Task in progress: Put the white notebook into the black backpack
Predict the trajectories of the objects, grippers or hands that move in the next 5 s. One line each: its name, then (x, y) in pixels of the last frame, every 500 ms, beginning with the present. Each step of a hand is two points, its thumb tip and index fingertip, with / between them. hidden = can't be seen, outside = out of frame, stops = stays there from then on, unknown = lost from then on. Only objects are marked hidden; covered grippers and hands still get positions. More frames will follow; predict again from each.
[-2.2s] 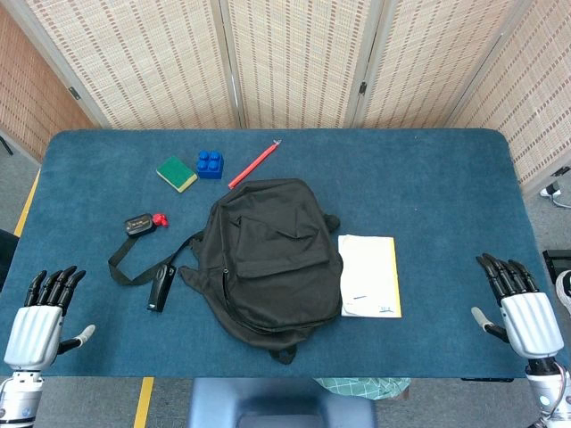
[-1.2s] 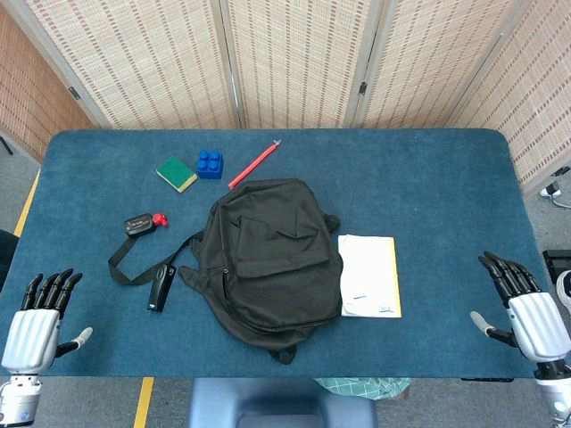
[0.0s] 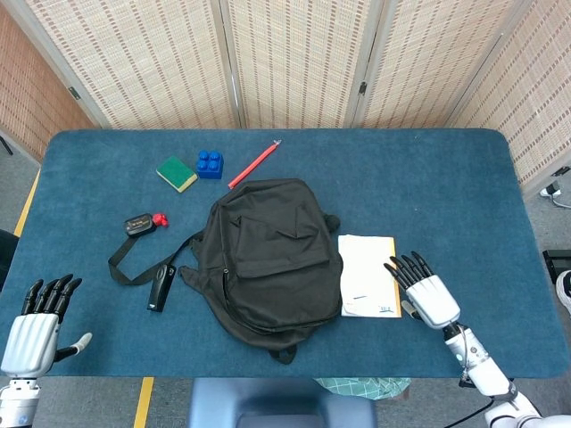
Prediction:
white notebook: (369, 276) (369, 276) (363, 274) (355, 269) (349, 265) (349, 264) (351, 264) (360, 260) (388, 245) (413, 231) (416, 230)
left robot hand: (90, 334)/(80, 280) (91, 334)/(82, 280) (91, 335)/(81, 280) (90, 335)/(80, 281) (90, 335)/(80, 281) (91, 335)/(81, 281) (92, 335)/(83, 280) (92, 333)/(84, 278) (111, 324)/(112, 269) (168, 315)/(189, 265) (231, 327)/(265, 284)
right robot hand: (403, 303)/(385, 265) (399, 300)/(380, 264) (392, 298)/(372, 263) (380, 295)/(359, 264) (368, 292)/(346, 267) (364, 291)/(341, 270) (363, 288)/(349, 278) (369, 281)/(365, 279) (403, 271)/(398, 264) (432, 267)/(426, 257) (433, 267)/(426, 257)

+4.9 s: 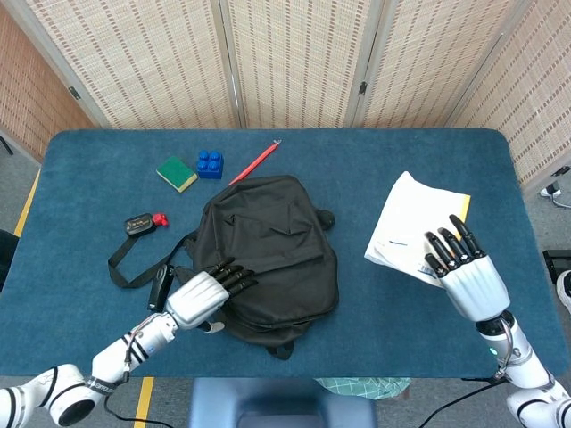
white notebook: (417, 230) (416, 232) (417, 233) (417, 236) (384, 276) (337, 318) (295, 309) (270, 288) (270, 266) (274, 256) (277, 255)
left robot hand: (222, 325)/(257, 282) (245, 322)/(273, 284) (255, 312)/(272, 279) (260, 295)/(268, 269) (256, 255)/(258, 235) (244, 225)/(244, 207) (241, 220)/(241, 202) (239, 220)/(238, 201) (237, 218)/(235, 199) stops
right robot hand: (434, 267)/(427, 257) (432, 268)/(426, 258) (433, 269)/(427, 258) (436, 276)/(431, 265) (417, 314)/(409, 307) (371, 340)/(361, 338) (315, 320)/(307, 320) (283, 298)/(276, 300) (277, 279)/(270, 281) (278, 270)/(271, 271) (274, 277)/(260, 266)

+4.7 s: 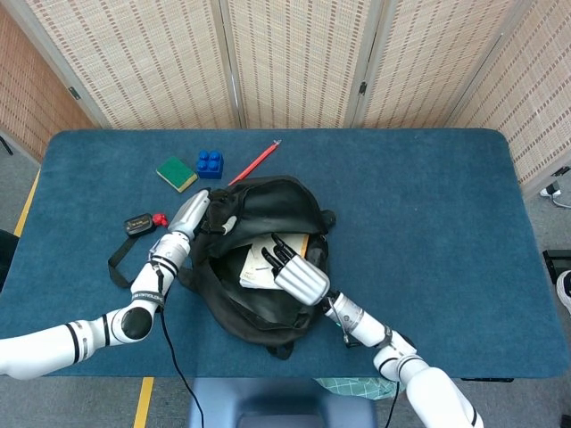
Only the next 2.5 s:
left robot hand: (235, 217)/(234, 198) (234, 217)/(235, 198) (235, 228)/(231, 199) (229, 235)/(223, 195) (165, 242)/(160, 199) (109, 269)/(100, 224)
right robot hand: (279, 268)/(272, 269) (270, 283)/(252, 263) (311, 285)/(294, 265) (354, 287)/(337, 262) (427, 286)/(416, 238) (472, 295)/(478, 237)

